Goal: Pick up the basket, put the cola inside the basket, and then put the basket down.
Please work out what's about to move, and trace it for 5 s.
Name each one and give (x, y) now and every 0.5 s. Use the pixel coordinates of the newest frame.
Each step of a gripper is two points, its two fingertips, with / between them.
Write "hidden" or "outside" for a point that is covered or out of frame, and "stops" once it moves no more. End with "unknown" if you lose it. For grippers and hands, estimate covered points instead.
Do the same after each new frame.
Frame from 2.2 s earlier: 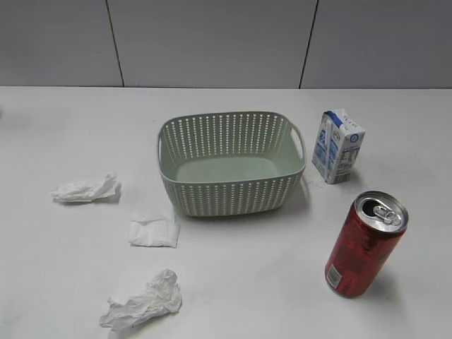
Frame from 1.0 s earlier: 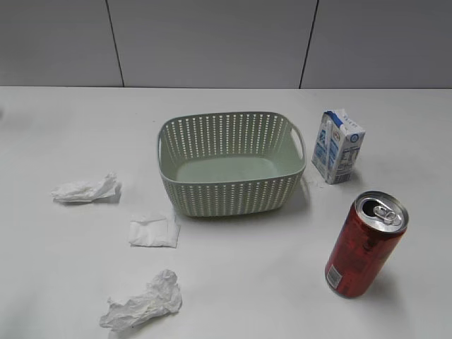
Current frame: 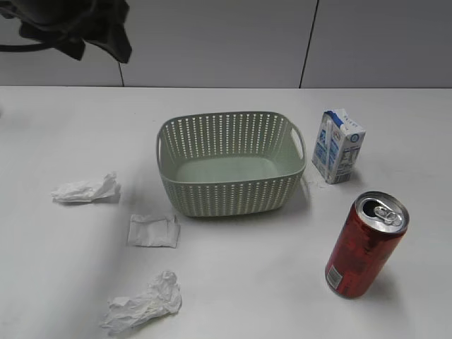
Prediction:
green perforated basket: (232, 164) (232, 164) (232, 164) (234, 167) (226, 126) (193, 180) (190, 186) (190, 184) stops
red cola can: (367, 244) (367, 244) (367, 244) (367, 244) (367, 244) (367, 244) (367, 244) (367, 244) (368, 244) (375, 202) (323, 78)
robot's left gripper: (87, 54)/(128, 59) (130, 125)/(167, 130) (148, 164)/(181, 166) (171, 170)/(172, 170) (156, 129)/(156, 129) (118, 187)/(119, 187) (121, 189)/(121, 189) (119, 188)/(119, 188) (119, 187)/(119, 187) (120, 186)/(120, 186) (123, 185)/(123, 185)
robot's right gripper: outside outside outside outside outside outside (437, 202)/outside (361, 217)/(410, 208) (346, 236)/(390, 227) (354, 226)/(389, 216) (330, 0)/outside

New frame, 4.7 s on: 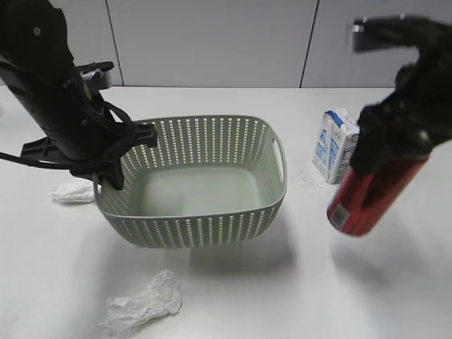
green perforated basket: (191, 182) (192, 182) (191, 184) (190, 187) (187, 193) (187, 194) (197, 178) (211, 162) (225, 147) (228, 167) (228, 172)
red cola can: (379, 180) (293, 32) (234, 150) (220, 165) (216, 174) (216, 176) (224, 158) (236, 145) (247, 132) (248, 153) (249, 156)
robot's left gripper: (120, 186)/(120, 186) (123, 187)/(123, 187) (122, 188)/(122, 188) (121, 189)/(121, 189) (118, 194)/(118, 194) (114, 198)/(115, 198) (131, 162)/(131, 162) (157, 134)/(157, 134) (160, 147)/(161, 147) (166, 167)/(170, 167) (139, 171)/(183, 171)
robot's right gripper: (360, 168)/(395, 158) (270, 14)/(308, 6) (214, 145)/(242, 126) (201, 158)/(233, 136) (182, 77)/(221, 61) (376, 14)/(418, 14) outside outside outside stops

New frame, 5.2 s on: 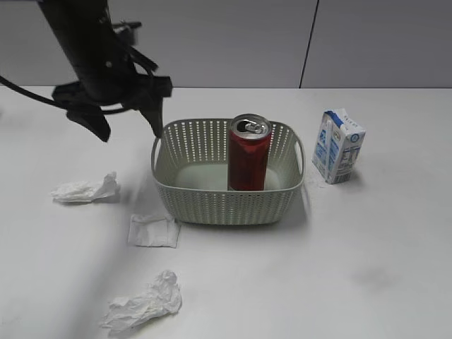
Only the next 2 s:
robot's left gripper: (113, 138)/(160, 136) outside/(12, 77) outside outside outside

